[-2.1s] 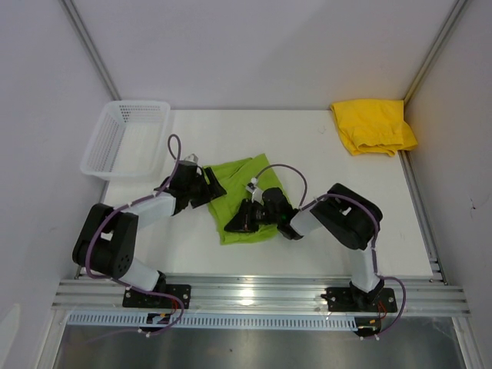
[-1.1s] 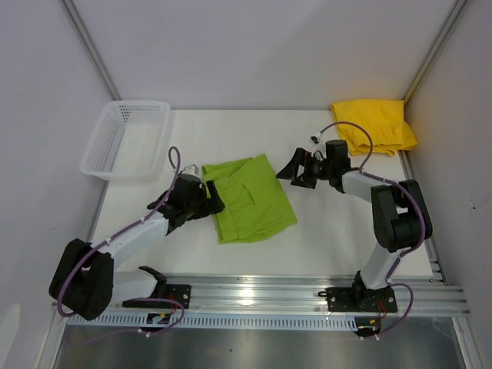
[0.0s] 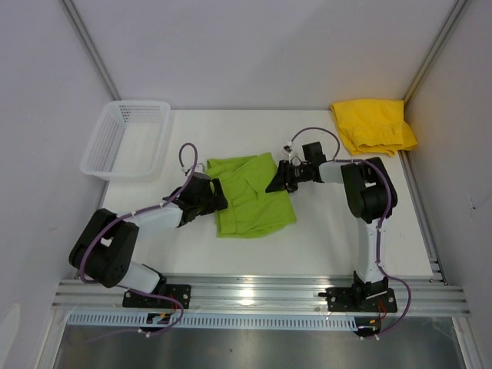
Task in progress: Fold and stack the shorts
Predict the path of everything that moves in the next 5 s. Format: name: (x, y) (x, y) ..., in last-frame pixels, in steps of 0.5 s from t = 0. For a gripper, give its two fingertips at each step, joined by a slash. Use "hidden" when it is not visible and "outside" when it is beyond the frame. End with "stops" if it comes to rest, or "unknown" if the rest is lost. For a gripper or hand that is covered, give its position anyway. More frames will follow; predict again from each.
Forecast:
lime green shorts: (251, 195) (264, 175) (277, 148) (303, 133) (329, 122) (356, 116) (363, 118) (366, 123) (366, 126) (366, 126) (371, 123)
robot's left gripper: (207, 208)/(226, 202) (211, 208)/(231, 204) (209, 214)/(230, 210) (206, 215)/(227, 211) (207, 217)/(229, 214) (208, 218)/(229, 214) (209, 219)/(230, 216) (212, 213)/(234, 211) stops
robot's right gripper: (266, 191)/(269, 192) (282, 171)/(282, 171) (295, 145)/(295, 145) (316, 123)/(316, 123) (342, 112)/(342, 112) (368, 100)/(368, 100) (380, 107)/(380, 107) (388, 120)/(388, 120) (387, 118)/(395, 128) (393, 129)/(394, 130) (401, 118)/(401, 118)

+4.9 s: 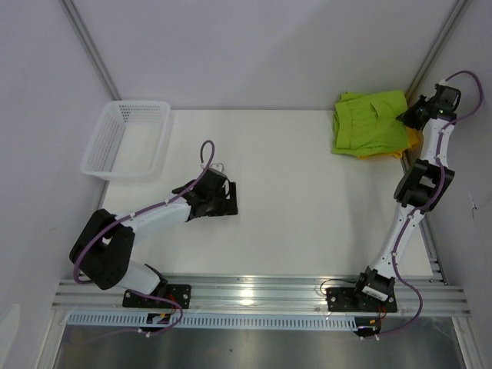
lime green shorts: (371, 124) (380, 121) (382, 119) (380, 123) stops
robot's left gripper: (215, 211)/(237, 210) (215, 212)/(236, 211) (214, 213)/(236, 212) (215, 214)/(236, 213) (215, 214)/(237, 213) (216, 213)/(238, 211) (216, 212)/(238, 211) (214, 214)/(236, 213) (209, 209)/(233, 209) (198, 206)/(222, 205) (189, 215)/(212, 215)
robot's right gripper: (400, 119)/(400, 119) (406, 108)/(406, 108) (411, 105)/(411, 105) (404, 119)/(406, 120) (399, 113)/(417, 123) (428, 66)/(442, 79) (387, 99)/(390, 111) (387, 105)/(384, 117) (385, 97)/(383, 114) (382, 87)/(393, 100) (315, 184)/(334, 183)

